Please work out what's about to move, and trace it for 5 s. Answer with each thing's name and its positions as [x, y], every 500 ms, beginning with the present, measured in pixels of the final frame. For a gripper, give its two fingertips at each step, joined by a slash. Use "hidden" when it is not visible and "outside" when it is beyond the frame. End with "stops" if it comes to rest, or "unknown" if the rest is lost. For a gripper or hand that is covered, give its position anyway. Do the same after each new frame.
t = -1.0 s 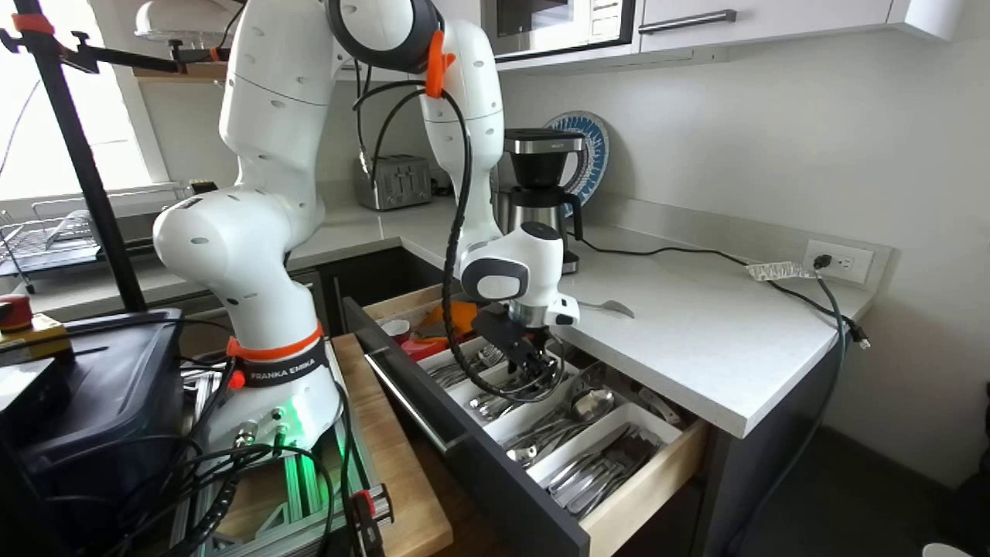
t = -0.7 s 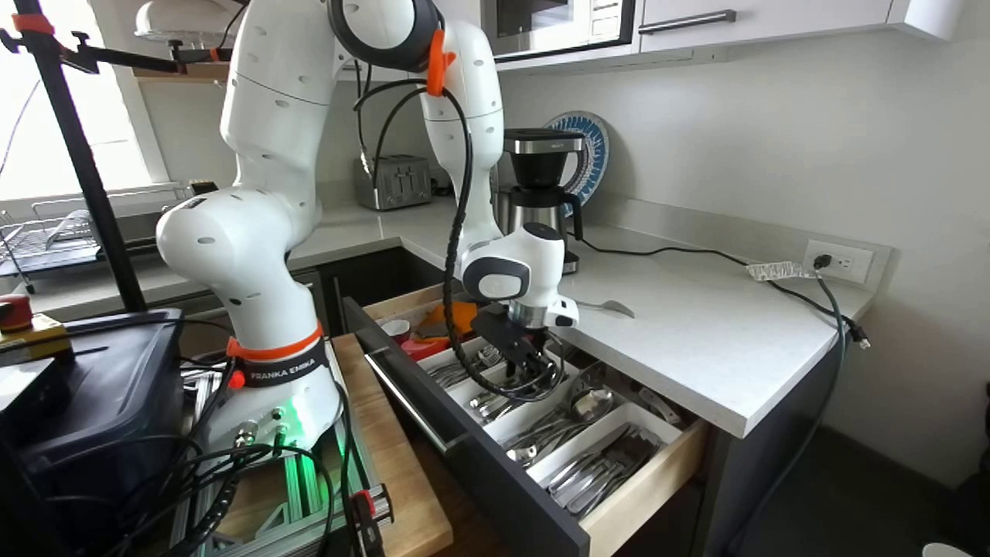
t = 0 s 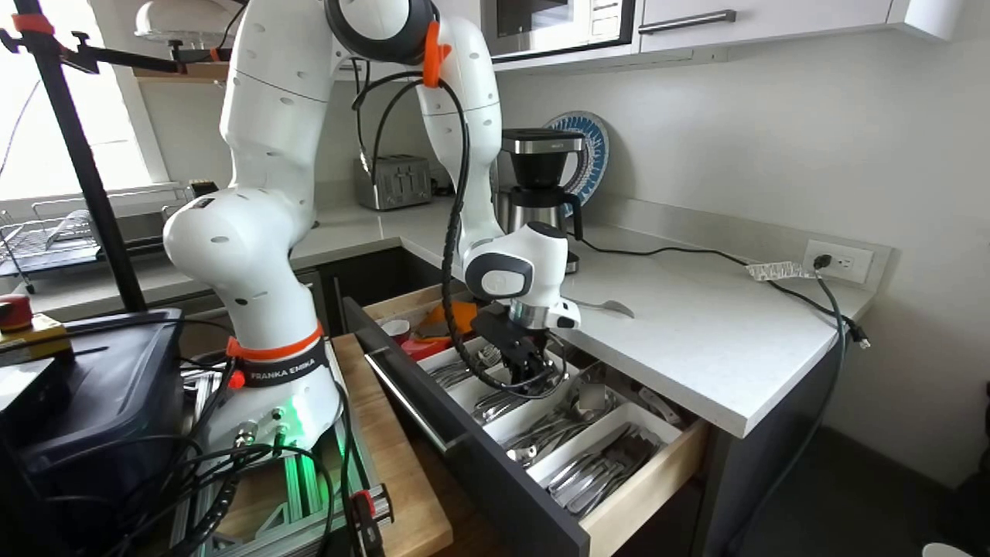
gripper: [522, 395]/[515, 389] [524, 396]/[504, 380] [527, 390]/[520, 385] [544, 386]/[524, 372] [536, 386]/[525, 378] [531, 386]/[522, 379] [526, 384]/[525, 383] [530, 379]/[529, 378] [546, 360]/[545, 360] [546, 356]/[545, 355] [547, 352]/[547, 351]

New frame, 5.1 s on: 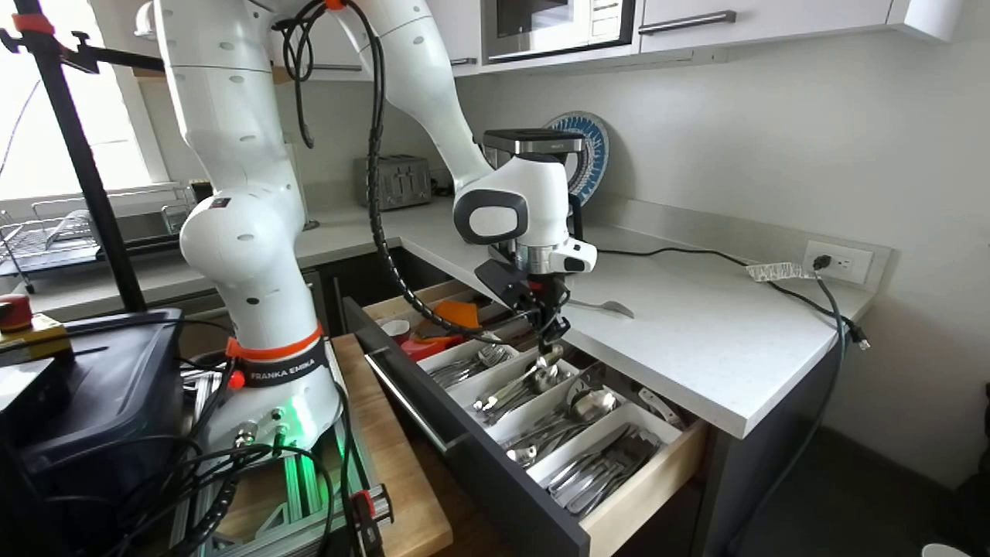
metal spoon: [521, 379] [539, 372] [560, 351] [583, 329] [603, 310] [613, 312] [622, 314] stops
gripper: [546, 352]/[546, 351] [564, 346]/[564, 345] [604, 318]/[603, 317] [615, 305]/[614, 304] [629, 288]/[628, 287] [646, 303]/[646, 302] [653, 308]/[653, 306] [650, 315]/[651, 314] [650, 323]/[654, 310] [653, 321]/[659, 288] [657, 295]/[656, 264]

